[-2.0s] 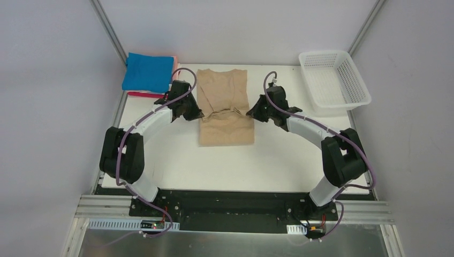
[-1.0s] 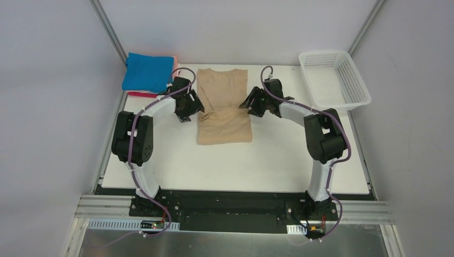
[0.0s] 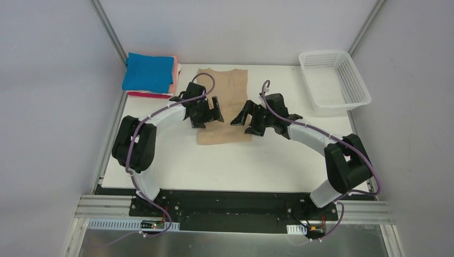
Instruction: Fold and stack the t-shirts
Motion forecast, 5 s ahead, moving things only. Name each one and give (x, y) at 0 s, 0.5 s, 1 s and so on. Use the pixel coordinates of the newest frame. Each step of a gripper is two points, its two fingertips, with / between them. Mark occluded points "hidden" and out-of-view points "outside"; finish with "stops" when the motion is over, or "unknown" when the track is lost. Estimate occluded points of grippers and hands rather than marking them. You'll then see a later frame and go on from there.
tan t-shirt: (224, 107) (224, 107) (224, 107) (224, 107) (224, 113) (224, 126) (224, 141) (223, 139) (224, 134) stops
robot's left gripper: (207, 126)/(223, 120) (196, 101)/(212, 95) (188, 131)/(206, 124) (194, 143)/(203, 138) (206, 140)/(206, 140) (199, 144)/(199, 144) (197, 150)/(197, 150) (194, 132)/(194, 132) (200, 118)/(200, 118) (205, 114)/(205, 114) (193, 111)/(208, 103)
robot's right gripper: (232, 124)/(245, 129) (233, 126)/(247, 131) (244, 129)/(259, 136) (247, 135)/(255, 140) (249, 139)/(249, 139) (250, 154)/(250, 154) (254, 162)/(254, 162) (252, 135)/(252, 135) (255, 125)/(255, 125) (255, 120)/(255, 120) (254, 105)/(265, 117)

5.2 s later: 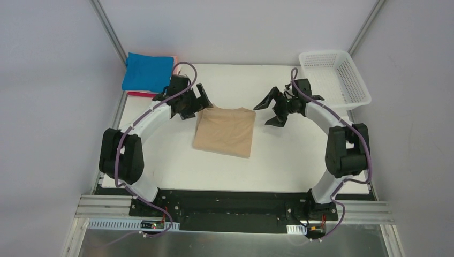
tan t-shirt: (225, 132) (225, 130) (224, 124) (224, 120) (222, 116) (223, 114) (224, 115) stops
robot's left gripper: (197, 115)/(213, 106) (212, 118)/(226, 111) (212, 110)/(225, 102) (211, 104)/(225, 97) (208, 101)/(221, 94) (205, 99)/(218, 91) (207, 121)/(222, 115) (202, 131)/(217, 125) (189, 124)/(206, 117) (188, 118)/(204, 111) (202, 115)/(214, 111)
robot's right gripper: (254, 111)/(266, 121) (239, 108)/(250, 117) (240, 101)/(250, 111) (240, 95)/(250, 104) (237, 91)/(247, 100) (240, 87)/(251, 96) (227, 114)/(240, 120) (233, 124)/(244, 132) (246, 120)/(260, 126) (261, 124)/(277, 130) (263, 124)/(278, 130)

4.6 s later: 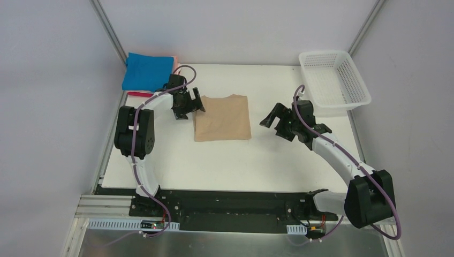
tan t-shirt: (222, 118) (226, 118) (226, 114) (196, 92) (172, 78) (163, 70) (157, 67) (150, 70) stops
robot's left gripper: (190, 118)/(205, 110) (206, 115)/(214, 112) (208, 106)/(208, 106) (184, 74)/(184, 74) (159, 51)/(159, 51) (157, 42)/(157, 42) (150, 40)/(150, 40) (142, 50)/(142, 50) (128, 43)/(147, 49) (128, 49)/(149, 44) (177, 131)/(195, 127)
robot's right gripper: (262, 124)/(277, 130) (263, 124)/(279, 130) (269, 125)/(285, 132) (273, 126)/(289, 133) (272, 130)/(289, 138) (273, 129)/(290, 137) (273, 131)/(290, 138) (274, 131)/(291, 138) (275, 129)/(291, 137) (274, 126)/(291, 134) (278, 129)/(294, 138)

